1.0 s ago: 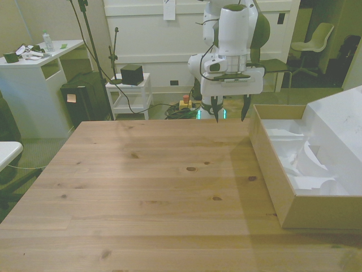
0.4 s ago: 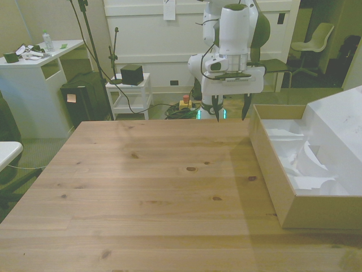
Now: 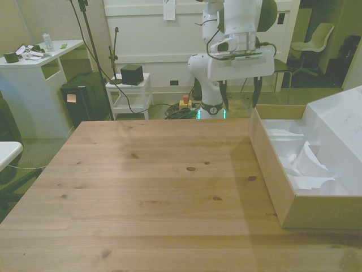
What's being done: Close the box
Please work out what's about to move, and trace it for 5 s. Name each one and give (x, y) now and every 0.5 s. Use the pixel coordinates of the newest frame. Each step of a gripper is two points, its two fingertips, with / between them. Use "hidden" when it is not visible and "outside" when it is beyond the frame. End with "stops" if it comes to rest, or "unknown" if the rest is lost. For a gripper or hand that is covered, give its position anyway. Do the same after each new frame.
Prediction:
brown cardboard box with hinged lid: (312, 160) (312, 160) (312, 160) (312, 160) (312, 160) (312, 160) (312, 160) (312, 154) (311, 153) (305, 164) (305, 164)
gripper: (228, 109)/(252, 106) (235, 111)/(260, 107) (276, 66)/(301, 63) (315, 56)/(335, 55) (360, 59)/outside outside outside outside (335, 69)/(348, 79) (269, 60)/(290, 69) (206, 90)/(232, 89)

